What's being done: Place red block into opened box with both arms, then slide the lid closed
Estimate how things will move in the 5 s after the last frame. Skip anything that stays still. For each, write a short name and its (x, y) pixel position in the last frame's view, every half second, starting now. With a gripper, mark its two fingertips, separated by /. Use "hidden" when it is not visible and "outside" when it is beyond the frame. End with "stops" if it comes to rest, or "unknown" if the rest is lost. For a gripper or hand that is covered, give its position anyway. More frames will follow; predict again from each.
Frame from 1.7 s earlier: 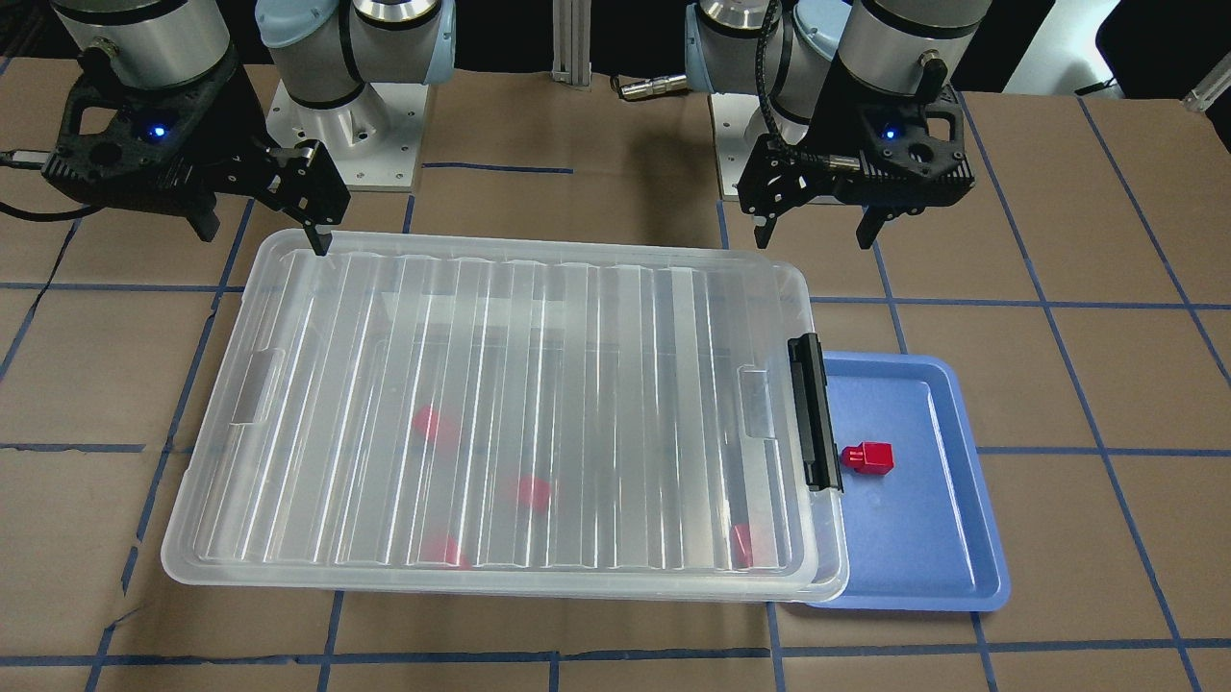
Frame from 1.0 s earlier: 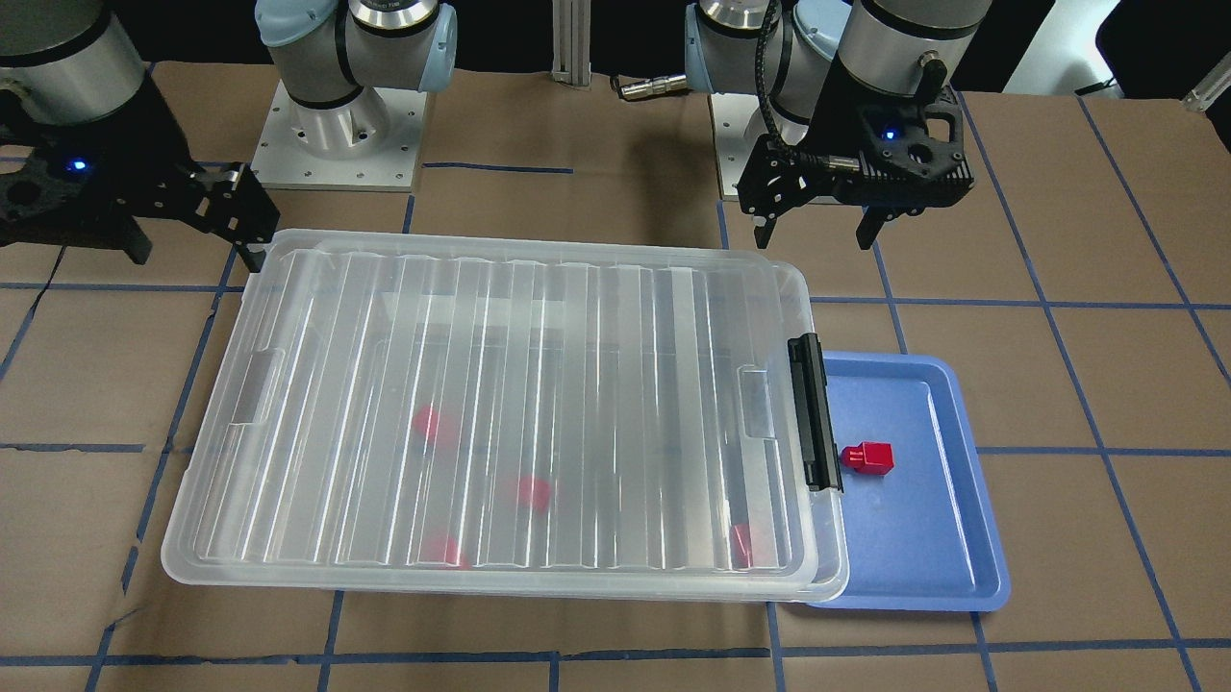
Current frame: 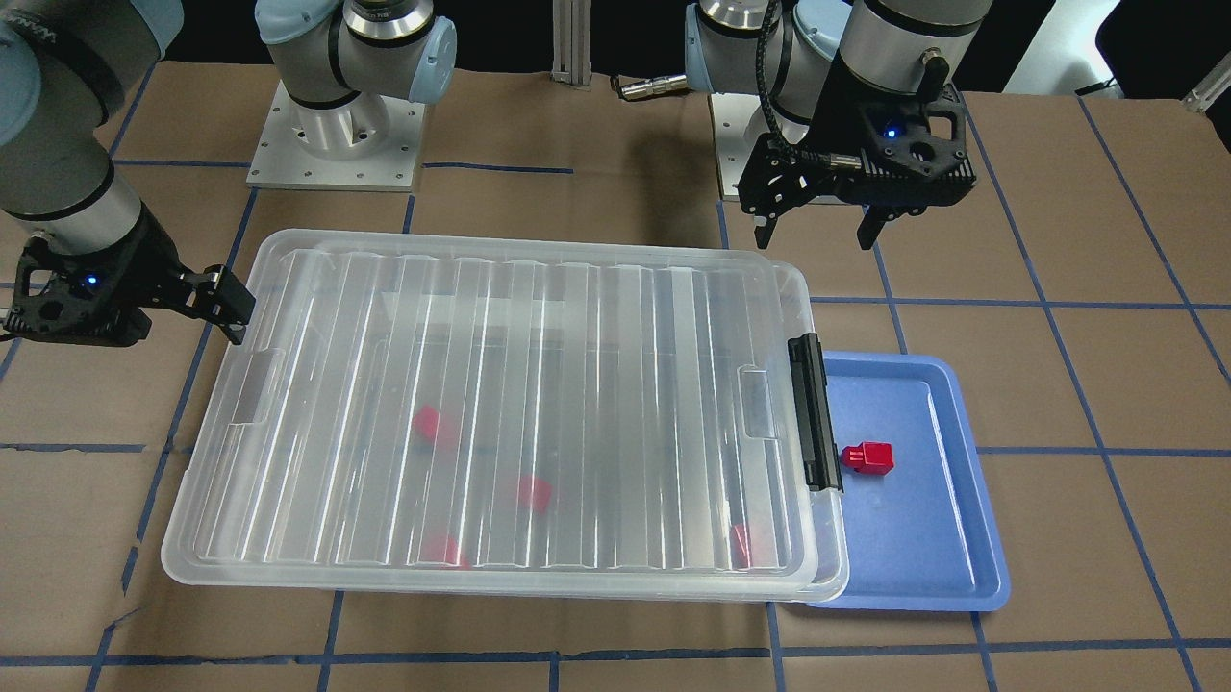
clear ribbed plastic lid: (512, 411) (512, 411) (512, 411) (485, 410) (442, 407) (401, 405) (363, 402) (325, 399) (293, 396) (288, 396) (283, 396)
robot's left gripper: (856, 245)/(763, 243) (856, 245)/(763, 243) (856, 245)/(763, 243) (856, 245)/(763, 243) (856, 244)/(763, 243) (856, 244)/(763, 243) (861, 249)/(767, 243) (856, 268)/(766, 237) (885, 296)/(817, 236) (927, 304)/(867, 239) (930, 369)/(880, 300)
robot's right gripper: (237, 336)/(149, 330) (248, 348)/(163, 343) (248, 358)/(162, 355) (236, 357)/(149, 357) (189, 351)/(100, 355) (155, 348)/(63, 354) (122, 346)/(29, 353) (83, 338)/outside (36, 330)/outside (22, 325)/outside (13, 312)/outside

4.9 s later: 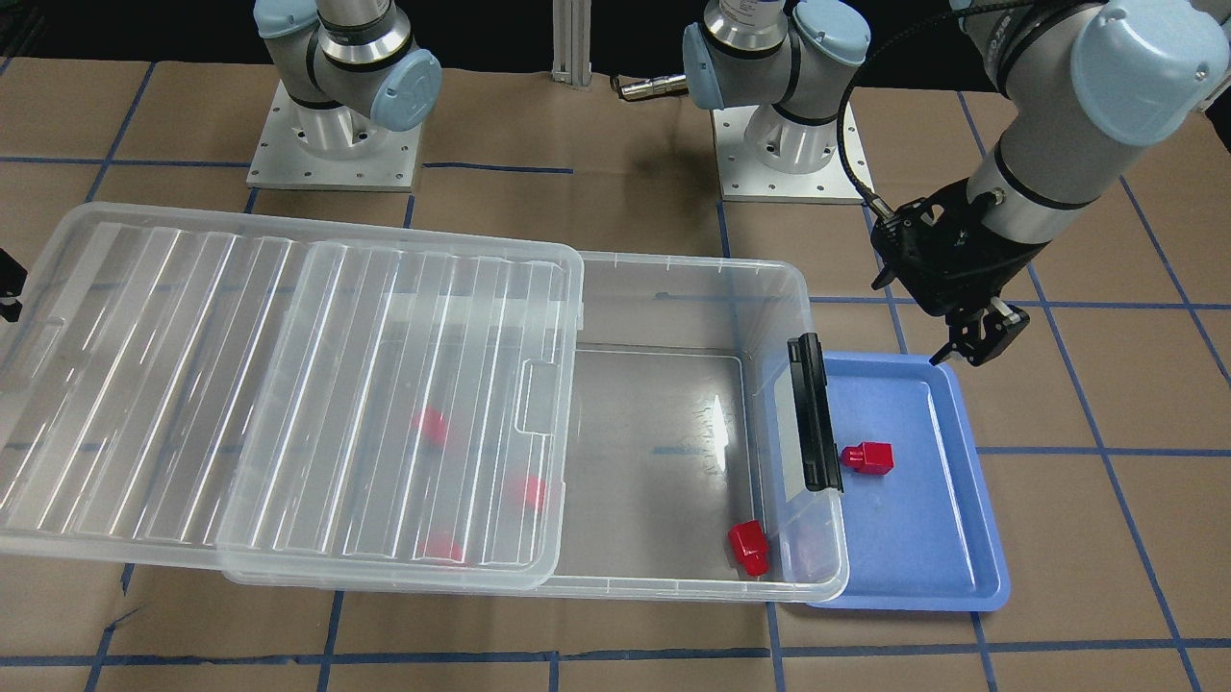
red block: (867, 457) (867, 457) (867, 457) (867, 457) (869, 457) (873, 456) (900, 407) (907, 360) (827, 343) (766, 366) (710, 397)
robot's left gripper: (932, 356)/(880, 288) (926, 437)/(895, 364) (919, 483)/(908, 411) (890, 488)/(885, 422) (872, 480)/(868, 420) (876, 470)/(874, 445) (903, 454)/(900, 427) (928, 372)/(924, 343) (850, 359)/(844, 329) (743, 375)/(737, 345) (714, 413)/(710, 386)
robot's right gripper: (12, 315)/outside (62, 283)/outside (182, 252)/(76, 246) (294, 261)/(190, 252) (311, 263)/(207, 253) stops

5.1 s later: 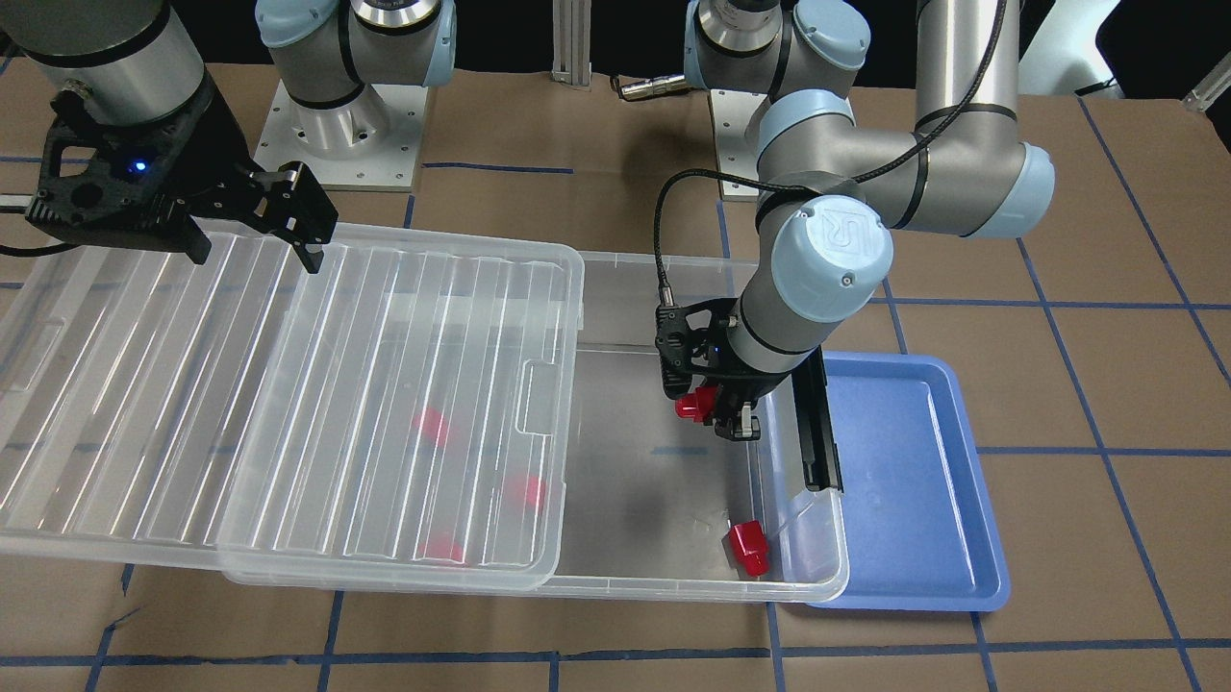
red block: (698, 404) (693, 414) (688, 424) (683, 434) stops
robot's left gripper: (710, 418)/(706, 391) (695, 433)/(691, 408) (690, 444)/(687, 416) (696, 459)/(689, 403) (716, 428)/(706, 352) (743, 363)/(725, 283) (808, 319)/(763, 245) (829, 320)/(755, 260) (845, 310)/(744, 289) stops
robot's right gripper: (313, 264)/(210, 255) (313, 263)/(210, 255) (313, 264)/(211, 255) (312, 263)/(209, 254) (302, 262)/(199, 252) (221, 272)/(111, 257) (38, 272)/outside outside outside outside outside

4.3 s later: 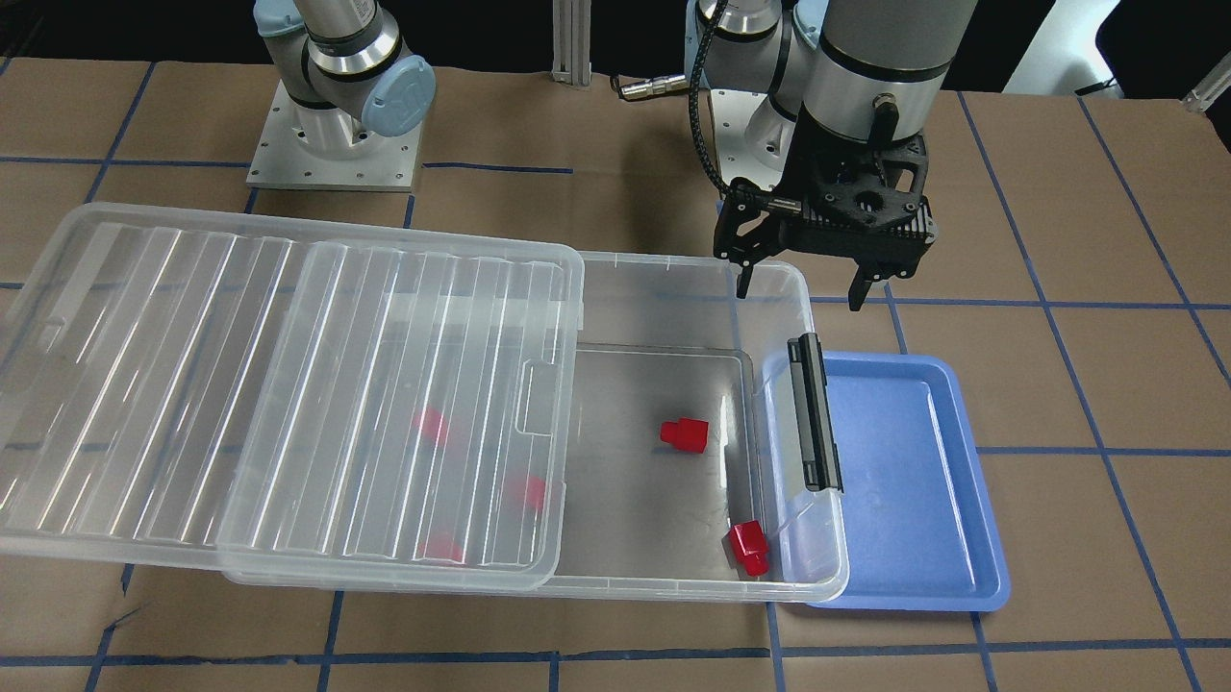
clear ribbed plastic lid: (283, 396) (283, 396) (294, 397) (312, 399) (334, 402) (359, 404) (391, 408) (421, 410) (449, 411) (475, 412) (497, 412)
robot's right gripper: outside outside (16, 317)/outside (39, 320)/outside (56, 325)/outside (79, 329)/outside (112, 338)/(31, 332) (142, 344)/(61, 338) (163, 346)/(83, 340) (195, 350)/(116, 343) (209, 352)/(131, 344)

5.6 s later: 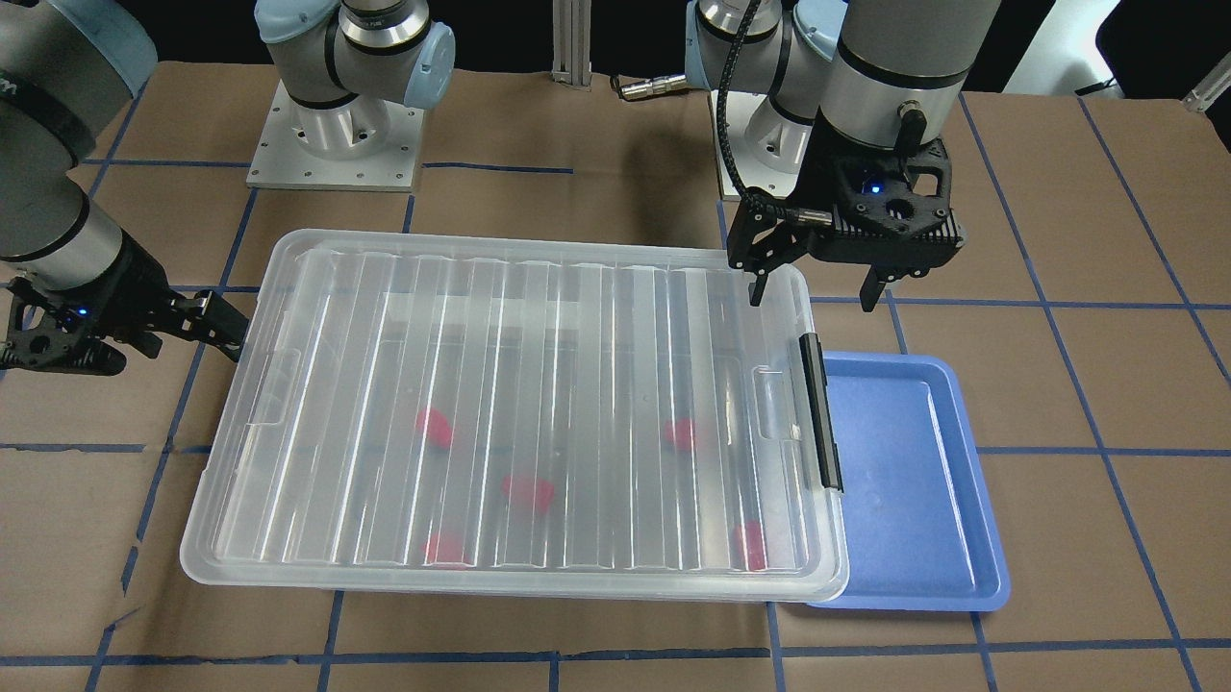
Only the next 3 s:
robot's right gripper: (239, 355)/(160, 350) (210, 357)/(126, 353) (160, 327)/(62, 319) (272, 269)/(168, 259) (334, 249)/(232, 240) (322, 256)/(220, 246) (298, 258)/(196, 245)

